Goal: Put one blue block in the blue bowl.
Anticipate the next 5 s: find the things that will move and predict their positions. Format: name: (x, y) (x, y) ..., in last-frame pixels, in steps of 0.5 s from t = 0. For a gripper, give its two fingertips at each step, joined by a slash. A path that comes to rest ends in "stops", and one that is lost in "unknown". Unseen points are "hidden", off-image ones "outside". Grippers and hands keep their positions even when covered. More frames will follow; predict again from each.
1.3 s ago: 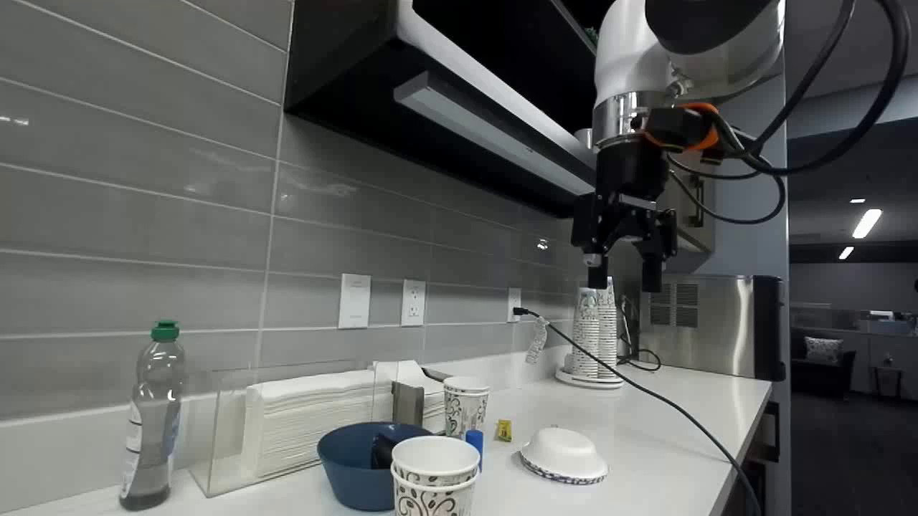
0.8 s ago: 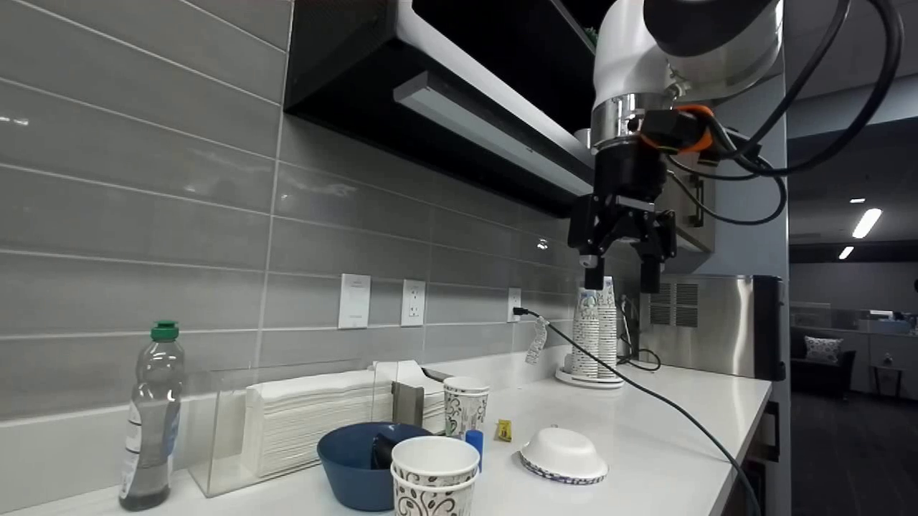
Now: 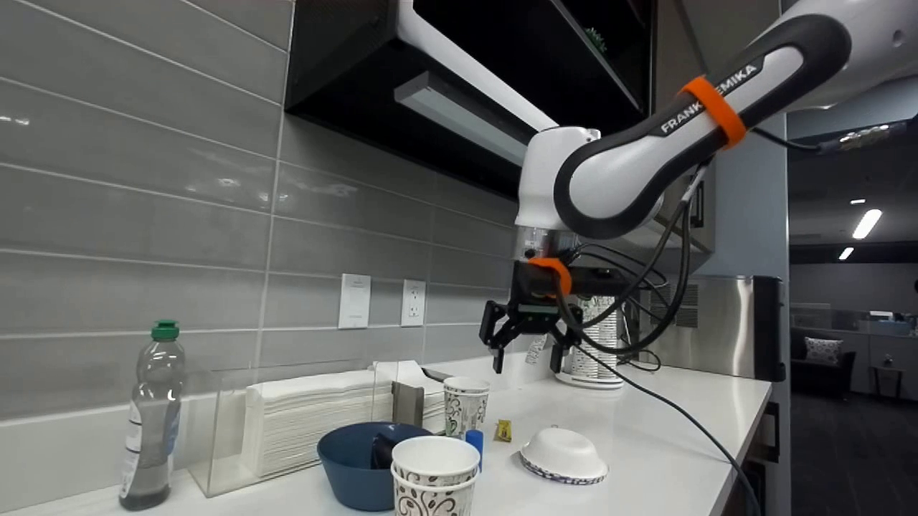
blue block: (475, 451) (475, 451) (475, 451) (475, 451) (475, 451) (475, 451) (475, 451) (476, 449) (480, 442) (489, 420) (490, 387)
gripper: (552, 369)/(499, 369) (528, 398)/(475, 404) (518, 415)/(466, 424) (520, 418)/(469, 427) (504, 419)/(453, 421) (506, 426)/(457, 425) (496, 436)/(448, 435) (491, 441)/(463, 441) (484, 441)/(467, 441) (500, 410)/(483, 411) (506, 369)/(488, 370)

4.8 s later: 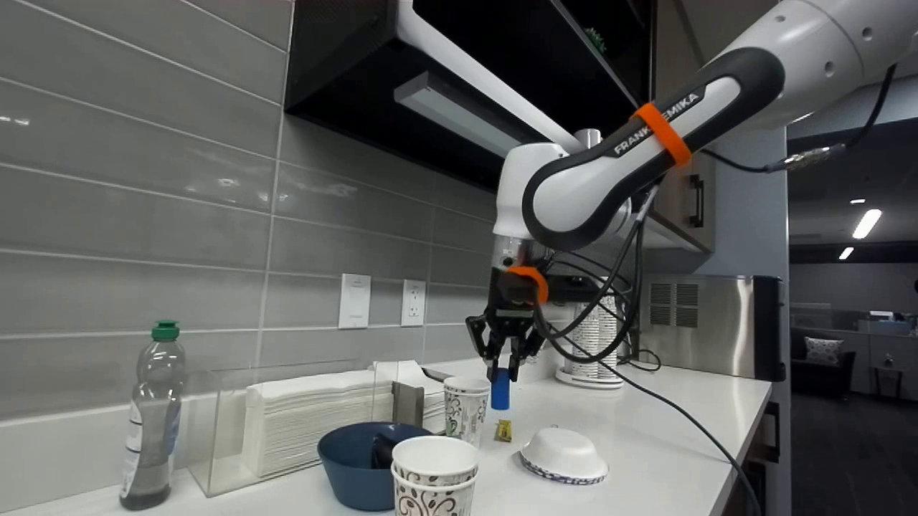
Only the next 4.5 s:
blue block: (501, 388) (474, 386) (470, 387) (417, 395) (374, 426) (369, 439) (367, 453) (366, 470) stops
gripper: (510, 378)/(492, 378) (486, 371)/(466, 371) (482, 373)/(463, 373) (432, 381)/(412, 380) (388, 412)/(366, 412) (382, 425)/(360, 426) (380, 442)/(358, 444) (388, 429)/(343, 431) (432, 368)/(378, 370) (481, 364)/(444, 364)

